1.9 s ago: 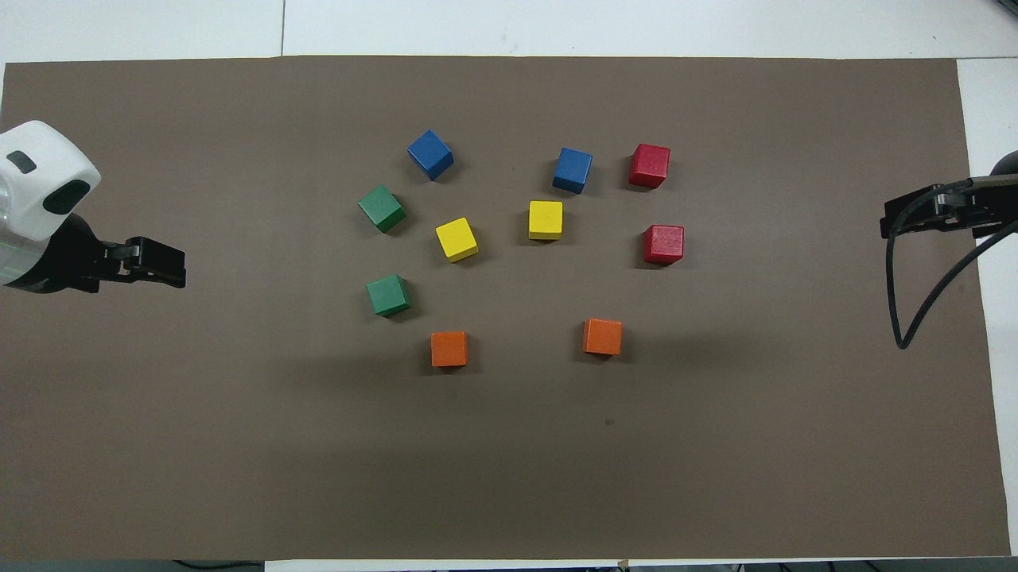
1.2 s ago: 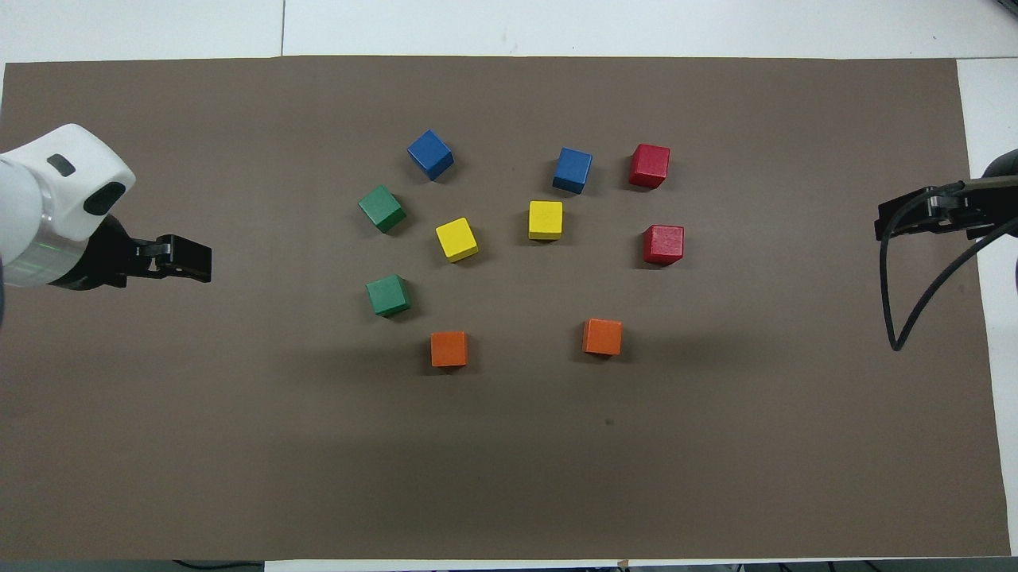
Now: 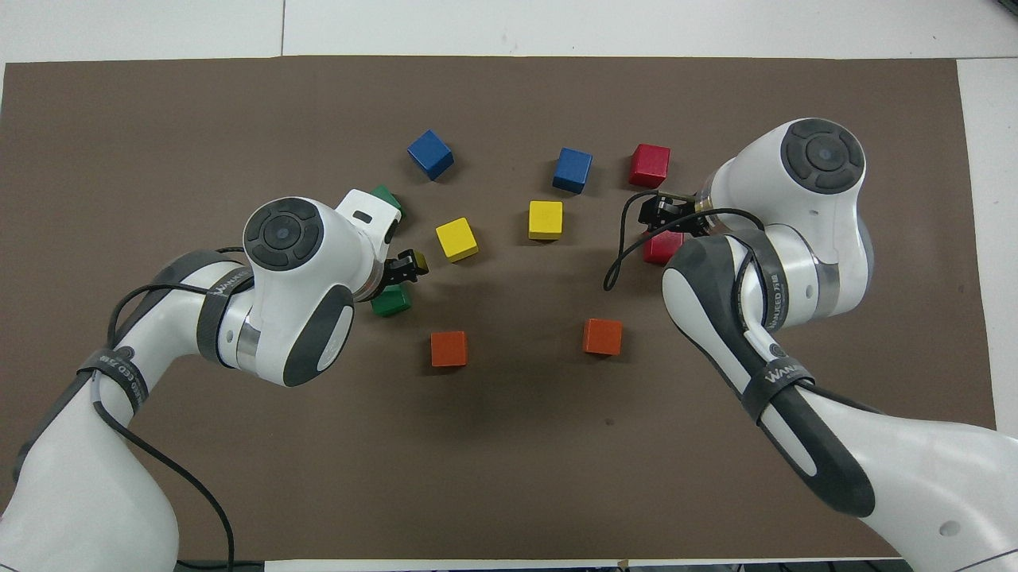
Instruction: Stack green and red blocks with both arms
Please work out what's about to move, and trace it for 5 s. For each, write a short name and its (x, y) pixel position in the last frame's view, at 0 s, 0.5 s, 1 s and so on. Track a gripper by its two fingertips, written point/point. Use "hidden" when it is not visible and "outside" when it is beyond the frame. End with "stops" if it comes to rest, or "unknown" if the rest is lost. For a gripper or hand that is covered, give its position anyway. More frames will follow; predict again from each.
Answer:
green block: (388, 296) (388, 296) (336, 271) (229, 242) (208, 240) stops
red block: (663, 243) (663, 243) (663, 243) (663, 243) (668, 243) (787, 228) (806, 232) (797, 226) (792, 224) hidden (792, 224)
robot's left gripper: (409, 273)/(356, 292) (410, 289)/(366, 306) (373, 274)/(342, 285) (230, 242)/(197, 246) (220, 243)/(187, 243) (227, 246)/(193, 247) (232, 222)/(175, 228) (359, 171)/(310, 204) (388, 173)/(342, 205) (399, 191)/(354, 220) (378, 200)/(351, 217)
robot's right gripper: (708, 242)/(652, 226) (692, 250)/(638, 236) (690, 256)/(638, 242) (684, 253)/(645, 243) (681, 251)/(650, 243) (801, 230)/(768, 228) (817, 238)/(785, 235) (810, 231)/(779, 229) (842, 208)/(781, 206) (766, 180)/(702, 175) (712, 151)/(653, 146)

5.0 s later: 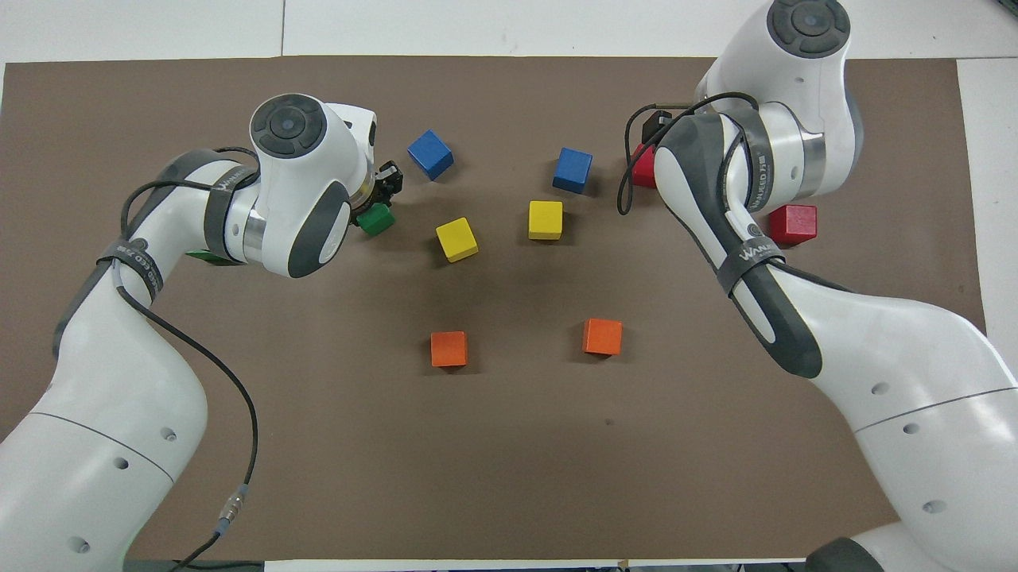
green block: (372, 214) (303, 213) (178, 240) (183, 240) (189, 235) stops
red block: (649, 165) (649, 165) hidden hidden hidden hidden (811, 214) stops
robot's left gripper: (381, 199)/(355, 217) (267, 210)/(231, 218) (197, 234)/(162, 235) (200, 233)/(166, 232) (206, 226)/(173, 226) (208, 227)/(174, 227) (214, 227)/(167, 228) (163, 261)/(92, 262) (144, 287)/(67, 287) (155, 282)/(76, 284) (149, 287)/(68, 289)
robot's right gripper: (716, 151)/(657, 147) (685, 146)/(629, 142) (679, 150)/(625, 145) (665, 163)/(627, 160) (671, 163)/(640, 160) (804, 184)/(769, 182) (821, 215)/(788, 212) (819, 211)/(786, 207) (817, 209)/(783, 205) (835, 205)/(778, 198) (926, 204)/(852, 196)

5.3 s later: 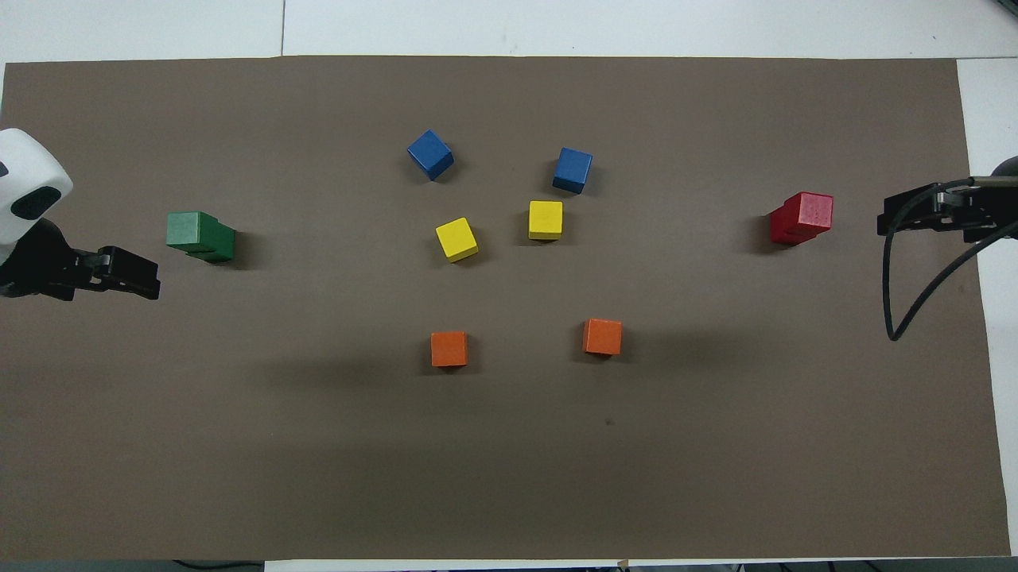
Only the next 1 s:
robot's right gripper: (966, 232)/(884, 225) (966, 253)/(882, 249) (971, 239)/(883, 238)

